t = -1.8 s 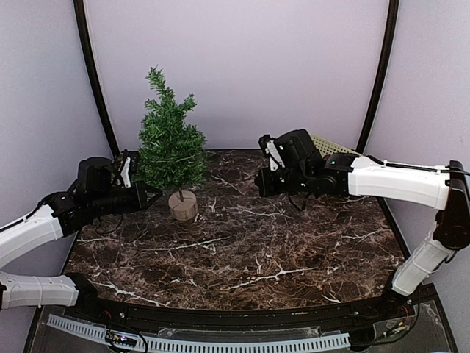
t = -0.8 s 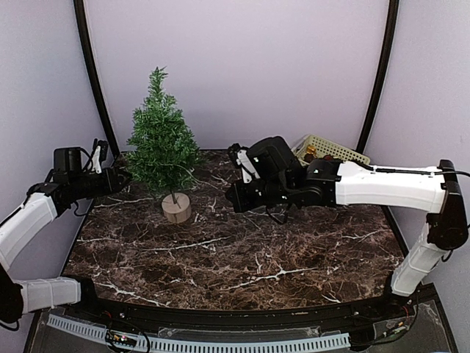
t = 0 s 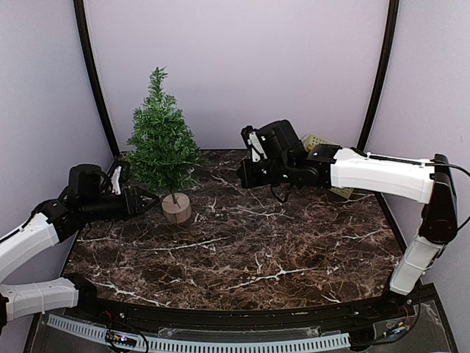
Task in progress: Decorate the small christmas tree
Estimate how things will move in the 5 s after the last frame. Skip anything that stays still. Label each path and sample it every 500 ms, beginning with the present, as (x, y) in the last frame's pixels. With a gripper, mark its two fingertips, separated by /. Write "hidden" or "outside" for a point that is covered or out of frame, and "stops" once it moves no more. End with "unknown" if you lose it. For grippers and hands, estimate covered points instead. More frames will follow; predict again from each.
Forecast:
small green christmas tree: (164, 151) (161, 152) (151, 154) (151, 154) (151, 154) (151, 154) (150, 155) (145, 154) stops
thin wire string lights: (181, 168) (181, 172) (169, 179) (170, 166) (170, 159) (169, 160) (167, 165) (160, 172) stops
robot's left gripper: (148, 205)/(159, 200) (143, 196)/(143, 196) (122, 191)/(124, 191) (120, 192)/(130, 187) (148, 206)/(161, 200) (154, 201)/(162, 196) (149, 205)/(149, 205) (130, 197)/(130, 197) (112, 187)/(125, 183) (143, 203)/(156, 197) (150, 198)/(151, 197)
robot's right gripper: (239, 173)/(239, 173) (235, 185)/(236, 185) (218, 201)/(218, 201) (217, 169)/(217, 169) (219, 143)/(220, 143) (218, 154)/(218, 154) (209, 156)/(209, 156) (208, 187)/(209, 187) (193, 194)/(193, 194) (197, 181)/(197, 181) (198, 182)/(198, 182)

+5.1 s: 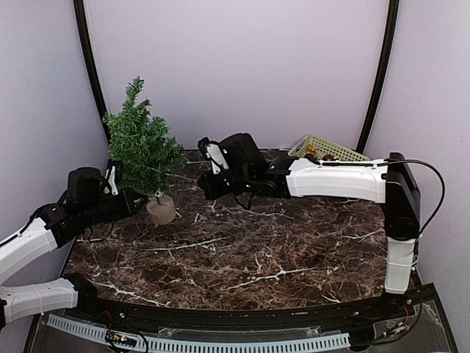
small green christmas tree: (144, 153) (143, 160) (142, 160) (142, 160) (142, 160) (142, 160) (141, 159) (149, 160) (181, 166) (188, 172) (183, 173)
thin wire string lights: (159, 174) (156, 185) (154, 182) (154, 182) (153, 181) (153, 181) (153, 181) (162, 182) (192, 182) (196, 195) (191, 197)
robot's left gripper: (146, 198)/(146, 198) (122, 201)/(123, 201) (97, 174)/(112, 170) (104, 130)/(122, 128) (115, 112)/(133, 113) (117, 98)/(128, 100) (126, 107)/(133, 108) (138, 108)/(138, 108) (171, 106)/(172, 107) (186, 115)/(186, 116) (139, 129)/(153, 137)
robot's right gripper: (199, 184)/(200, 184) (189, 199)/(189, 199) (193, 192)/(193, 192) (193, 191)/(194, 191) (191, 190)/(191, 189) (190, 190)/(190, 190) (189, 191)/(189, 191) (196, 190)/(196, 190) (238, 172)/(238, 172) (236, 201)/(236, 201) (228, 208)/(228, 208)

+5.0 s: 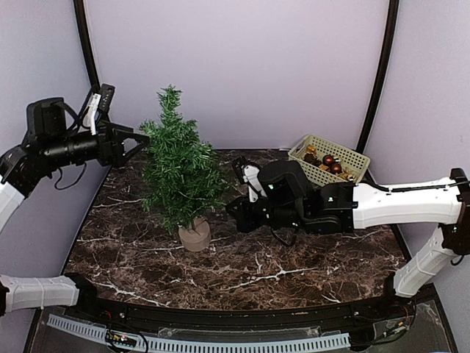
small green christmas tree: (182, 173) (182, 173) (182, 173) (183, 173) (179, 170) (178, 170) (176, 170) (175, 170) (175, 168) (172, 166) (170, 165)
thin wire string lights: (191, 197) (191, 197) (192, 193) (194, 191) (192, 191) (186, 192) (183, 190) (183, 183) (184, 180) (180, 180) (180, 179)
robot's left gripper: (134, 132)/(149, 140) (142, 204)/(155, 204) (163, 221)/(173, 220) (168, 220)/(169, 220) (160, 212)/(160, 212) (156, 210)/(156, 210) (156, 210)/(156, 210) (154, 210)/(155, 210) (152, 210)/(153, 210) (151, 205)/(152, 205) (152, 205)/(153, 205)
robot's right gripper: (228, 208)/(228, 208) (229, 206)/(229, 206) (229, 197)/(229, 197) (236, 191)/(236, 191) (239, 191)/(239, 191) (215, 209)/(215, 209) (209, 201)/(209, 201) (216, 173)/(216, 173) (218, 169)/(218, 169) (216, 181)/(216, 181) (214, 182)/(218, 181)

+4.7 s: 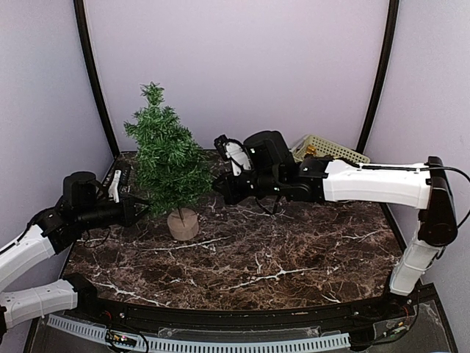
small green christmas tree: (170, 165) (170, 165) (169, 165) (168, 164) (166, 162) (166, 157) (167, 152) stops
thin wire string lights: (179, 179) (180, 179) (180, 179) (182, 176) (185, 171) (181, 163) (184, 159) stops
robot's left gripper: (152, 205)/(152, 205) (153, 206)/(153, 206) (154, 207)/(154, 207) (154, 207)/(155, 207) (147, 199)/(147, 199) (142, 182)/(142, 182) (117, 177)/(131, 175) (138, 211)/(150, 209) (144, 195)/(148, 194) (144, 189)/(149, 187) (142, 190)/(142, 190)
robot's right gripper: (213, 186)/(213, 186) (219, 190)/(235, 182) (240, 233)/(257, 222) (229, 226)/(236, 221) (265, 196)/(265, 196) (308, 186)/(308, 186) (299, 186)/(299, 186) (288, 187)/(288, 187) (283, 189)/(283, 189) stops

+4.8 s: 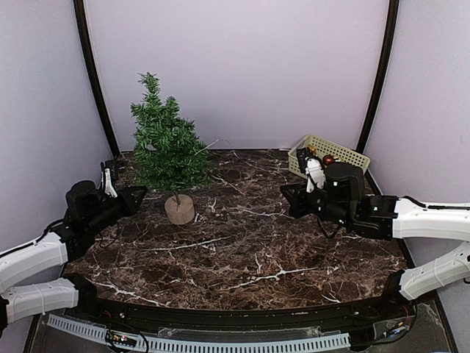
small green christmas tree: (167, 152) (166, 153) (164, 155) (163, 155) (163, 155) (163, 155) (162, 155) (155, 153) stops
thin wire string lights: (185, 157) (180, 157) (176, 157) (174, 157) (174, 157) (174, 157) (174, 157) (168, 163) (177, 156) (180, 146) (178, 143)
robot's left gripper: (145, 189)/(146, 189) (132, 184)/(132, 184) (136, 171)/(137, 171) (117, 165)/(129, 162) (145, 207)/(157, 203) (156, 212)/(160, 210) (143, 207)/(143, 207) (124, 187)/(125, 187) (102, 162)/(116, 158) (120, 120)/(135, 121) (137, 91)/(153, 90)
robot's right gripper: (282, 188)/(282, 188) (269, 203)/(269, 203) (266, 207)/(266, 207) (270, 205)/(270, 205) (268, 202)/(268, 202) (268, 201)/(268, 201) (270, 203)/(270, 203) (260, 206)/(260, 206) (253, 170)/(253, 170) (245, 135)/(245, 135) (242, 128)/(242, 128)

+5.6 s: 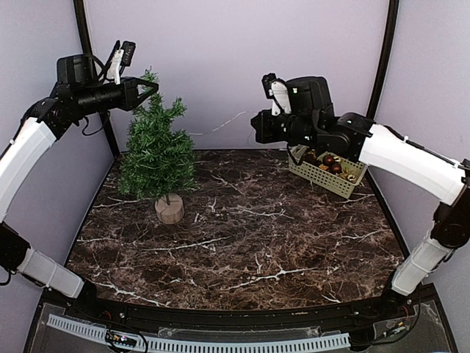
small green christmas tree: (158, 153) (200, 156) (233, 169) (251, 176) (254, 176) (251, 175) (251, 175) (252, 175) (253, 175) stops
thin wire string lights: (182, 140) (218, 140) (245, 152) (258, 160) (257, 163) stops
robot's left gripper: (158, 87)/(158, 88) (197, 80)/(197, 80) (238, 101)/(238, 102) (232, 90)/(245, 98) (234, 82)/(249, 82) (263, 102)/(273, 102) (272, 106)/(277, 105) (275, 109)/(276, 109) stops
robot's right gripper: (254, 122)/(254, 122) (279, 114)/(279, 114) (294, 115)/(294, 115) (290, 115)/(290, 115) (282, 105)/(282, 105) (274, 111)/(274, 111) (273, 112)/(273, 112) (272, 115)/(281, 109) (302, 153)/(325, 149) (309, 172)/(330, 174) (309, 169)/(309, 169)

